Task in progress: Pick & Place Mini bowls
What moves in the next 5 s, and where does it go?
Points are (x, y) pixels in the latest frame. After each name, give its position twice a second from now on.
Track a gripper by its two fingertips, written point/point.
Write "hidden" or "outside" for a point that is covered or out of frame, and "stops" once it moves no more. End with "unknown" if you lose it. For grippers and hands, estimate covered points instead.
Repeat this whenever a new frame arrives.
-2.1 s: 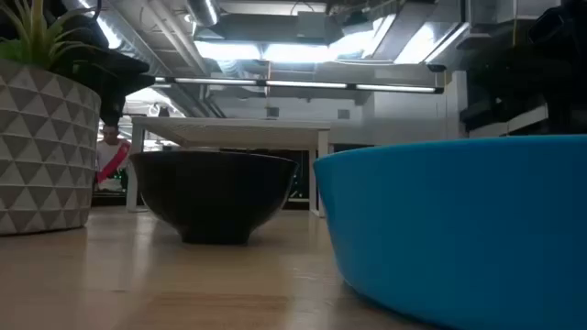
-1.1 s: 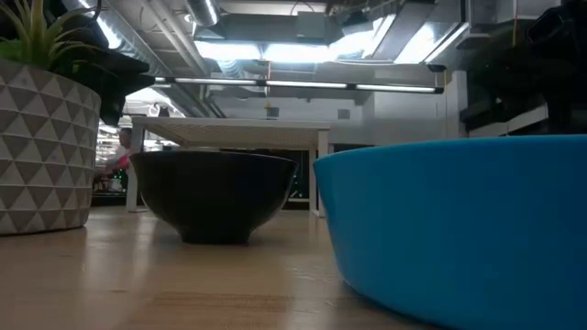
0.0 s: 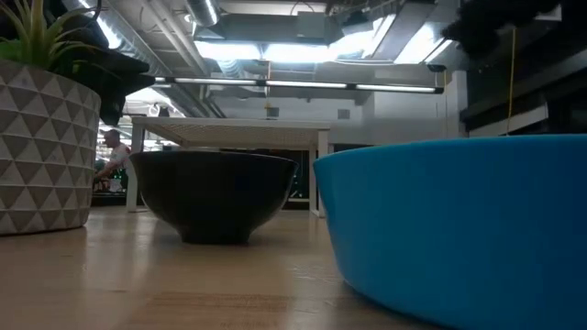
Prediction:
robot's right gripper: (446, 20)/(431, 39) outside/(332, 0) (310, 7)/(313, 29) (343, 77)/(354, 83) (364, 101)/(370, 98) (380, 136)/(384, 131) (372, 152)/(378, 149) (373, 169)/(377, 166) (374, 173)/(379, 168) (370, 184)/(375, 180) (375, 197)/(379, 191)

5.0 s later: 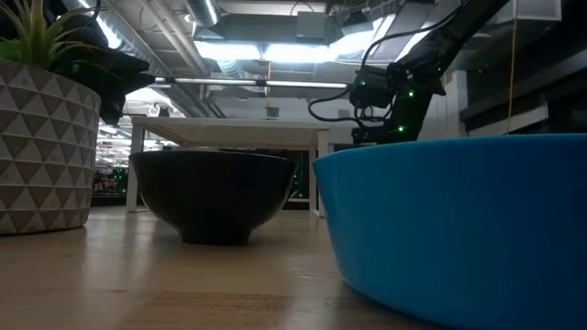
small blue bowl: hidden hidden hidden hidden hidden hidden (380, 105) (353, 58) (323, 41) (296, 65) (285, 97)
robot's right gripper: (375, 197)/(379, 191) (367, 194)/(370, 189) (368, 194)/(371, 189) (370, 194)/(370, 193) (375, 173)/(375, 173) (387, 138)/(387, 138) (373, 93)/(373, 93) (354, 42)/(354, 42) (324, 30)/(324, 30) (300, 57)/(300, 57) (294, 91)/(294, 91)

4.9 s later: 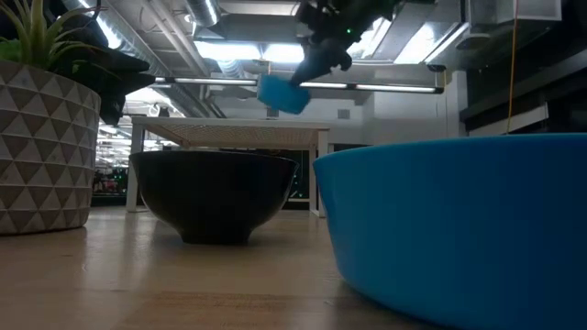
small blue bowl: (283, 94) (289, 105) (288, 112) stops
robot's right gripper: (292, 85)/(291, 85) (297, 96)/(297, 96) (297, 102)/(296, 102) (299, 84)/(296, 84) (319, 43)/(316, 49) (356, 29)/(351, 42) (361, 4)/(359, 22) outside outside outside outside

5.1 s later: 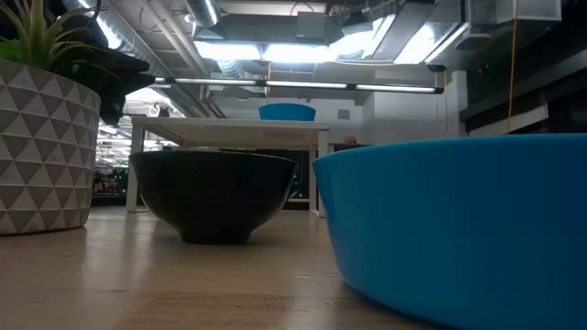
small blue bowl: hidden hidden hidden hidden hidden hidden hidden hidden (530, 44) (401, 12) hidden

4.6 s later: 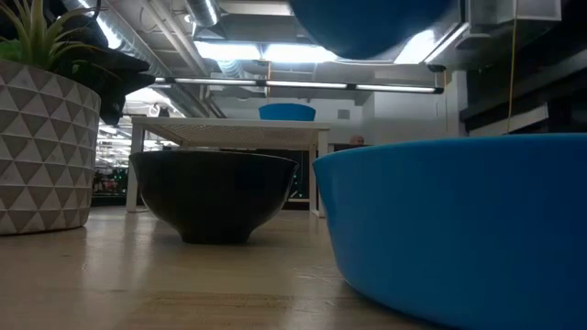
small blue bowl: (369, 4) hidden hidden hidden (264, 5) (268, 21) (281, 45) (286, 66) (292, 87) (295, 101) (294, 107)
robot's right gripper: outside outside outside outside outside (267, 10)/(267, 10) (281, 38)/(281, 38) (291, 50)/(291, 51) (297, 80)/(296, 80) (299, 97)/(299, 97) (302, 99)/(301, 98)

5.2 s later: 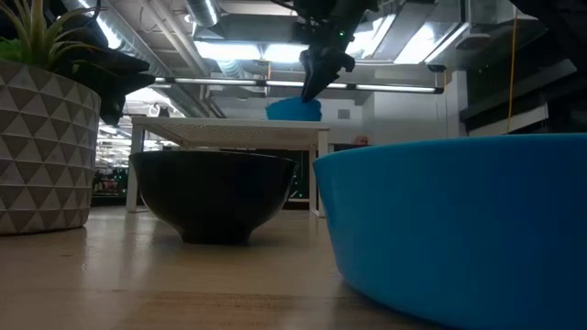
robot's right gripper: (304, 100)/(302, 99) (306, 85)/(303, 84) (309, 33)/(307, 38) (318, 15)/(315, 25) (329, 1)/(323, 13) outside outside outside outside outside outside

